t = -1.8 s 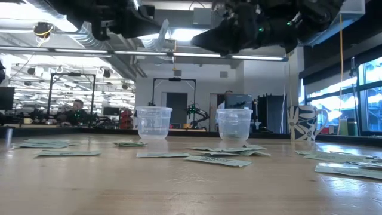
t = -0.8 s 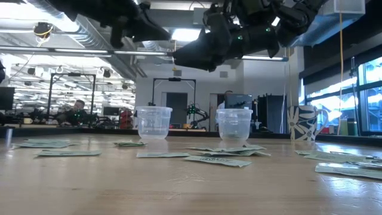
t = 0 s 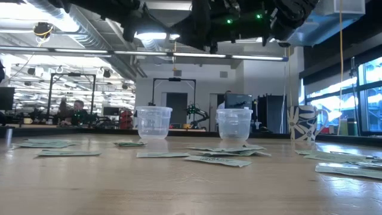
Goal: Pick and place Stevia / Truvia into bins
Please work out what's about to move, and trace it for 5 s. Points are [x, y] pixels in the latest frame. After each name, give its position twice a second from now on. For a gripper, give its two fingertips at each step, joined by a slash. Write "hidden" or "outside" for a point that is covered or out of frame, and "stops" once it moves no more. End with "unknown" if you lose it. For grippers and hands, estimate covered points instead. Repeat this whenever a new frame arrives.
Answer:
green sweetener packet: [168, 36] [168, 35] [168, 35] [168, 36] [178, 45] [206, 78] [227, 105] [232, 121] [233, 132] stops
robot's left gripper: [168, 30]/[168, 30] [168, 27]/[168, 27] [168, 27]/[168, 27] [168, 27]/[168, 27] [158, 36]/[159, 38] [147, 71]/[146, 71] [132, 83]/[131, 82] [121, 91]/[119, 91] [74, 111]/[74, 111] [61, 126]/[61, 126] [54, 140]/[54, 140]
robot's right gripper: [168, 31]/[175, 39] [165, 31]/[173, 39] [167, 32]/[172, 38] [169, 35]/[170, 37] [176, 46]/[176, 46] [217, 81]/[217, 81] [228, 106]/[228, 106] [234, 110]/[234, 110] stops

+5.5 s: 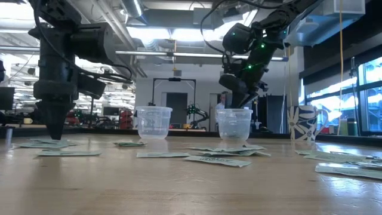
green sweetener packet: [49, 141] [59, 132] [70, 123] [128, 87] [160, 64] [175, 45] [179, 37] [180, 35] [179, 38] [179, 40] [181, 44]
robot's left gripper: [51, 145]/[51, 146] [54, 142]/[54, 142] [61, 128]/[61, 128] [137, 82]/[137, 82] [167, 54]/[167, 55] [178, 40]/[178, 40] [181, 30]/[181, 30] [181, 28]/[181, 28] [183, 28]/[183, 28] [182, 35]/[182, 35] [182, 35]/[183, 36]
robot's right gripper: [232, 110]/[235, 110] [231, 109]/[234, 109] [223, 87]/[226, 87] [196, 61]/[198, 61] [187, 48]/[190, 49] [185, 39]/[190, 42] [185, 32]/[190, 37] [185, 28]/[189, 34] [178, 35]/[182, 41] [177, 43]/[180, 45] [179, 48]/[179, 48]

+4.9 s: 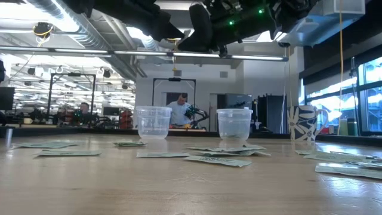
green sweetener packet: [180, 42] [187, 53] [204, 69] [226, 89] [231, 100] [232, 102] [233, 103] [233, 103] [233, 109] [235, 133] [235, 133]
robot's left gripper: [182, 36]/[183, 36] [172, 40]/[175, 42] [145, 73]/[145, 75] [118, 93]/[117, 93] [95, 102]/[94, 102] [69, 123]/[68, 123] [68, 124]/[67, 124] [71, 123]/[68, 122] [67, 123]/[63, 122] [65, 123]/[60, 122] [57, 135]/[48, 134]
robot's right gripper: [179, 48]/[179, 48] [181, 52]/[181, 52] [210, 73]/[211, 73] [227, 98]/[227, 98] [233, 106]/[234, 106] [234, 107]/[235, 107] [237, 110]/[238, 110] [235, 109]/[236, 109] stops

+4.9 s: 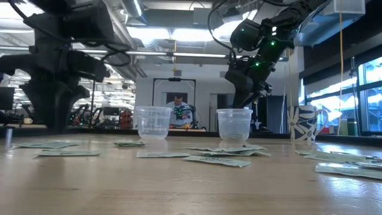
green sweetener packet: [58, 144] [55, 144] [52, 143] [76, 130] [116, 109] [165, 54] [171, 41] [177, 41] [178, 39] [179, 41] [192, 67]
robot's left gripper: [60, 130]/[52, 129] [49, 146]/[43, 146] [48, 146]/[46, 147] [55, 138]/[55, 138] [109, 108]/[109, 109] [158, 56]/[158, 56] [162, 44]/[162, 45] [170, 45]/[170, 45] [170, 45]/[170, 45] [169, 47]/[170, 49] [158, 61]/[160, 66]
robot's right gripper: [233, 109]/[238, 109] [233, 109]/[238, 109] [233, 109]/[238, 109] [229, 102]/[234, 102] [204, 79]/[207, 81] [189, 56]/[191, 59] [182, 39]/[184, 43] [181, 36]/[183, 40] [182, 38]/[183, 39] [184, 43]/[184, 43] [196, 64]/[196, 64]

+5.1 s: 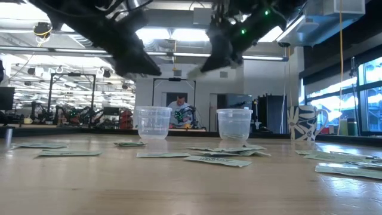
green sweetener packet: [195, 73] [221, 92] [232, 106] [231, 120] [230, 126] stops
green sweetener packet: [40, 146] [40, 146] [40, 146] [40, 146] [40, 146] [40, 146] [40, 146] [39, 146] [38, 146] [58, 130] [109, 90]
robot's left gripper: [159, 70]/[160, 74] [126, 105]/[122, 105] [80, 114]/[73, 109] [72, 118]/[62, 114] [73, 143]/[61, 143] [68, 150]/[60, 150] [68, 149]/[54, 149] [65, 147]/[48, 147] [56, 157]/[43, 159] [61, 149]/[60, 149] [110, 99]/[110, 99]
robot's right gripper: [203, 73]/[203, 73] [233, 96]/[233, 96] [235, 104]/[235, 104] [233, 109]/[235, 109] [233, 109]/[236, 109] [233, 109]/[236, 109] [233, 109]/[235, 109] [233, 109]/[236, 109] [233, 109]/[235, 109] [233, 109]/[235, 109] [215, 91]/[217, 91]

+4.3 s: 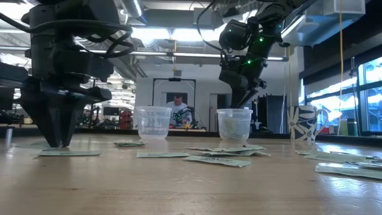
green sweetener packet: [38, 146] [88, 106] [139, 66] [161, 55] [167, 52] [168, 50] [168, 49] [169, 51] [169, 53] [175, 60] [204, 84]
robot's left gripper: [59, 150]/[51, 152] [85, 126]/[85, 126] [151, 57]/[151, 57] [174, 39]/[174, 39] [173, 40]/[173, 40] [175, 38]/[175, 38] [174, 37]/[174, 37] [173, 38]/[173, 38] [174, 38]/[174, 38] [164, 46]/[166, 49] [155, 69]/[156, 72]
robot's right gripper: [233, 109]/[236, 109] [228, 104]/[231, 104] [187, 67]/[188, 68] [171, 60]/[173, 61] [169, 55]/[171, 57] [169, 56]/[172, 57] [170, 56]/[173, 58] [168, 51]/[170, 53] [169, 52]/[169, 52] [177, 62]/[177, 62] [220, 86]/[220, 86]

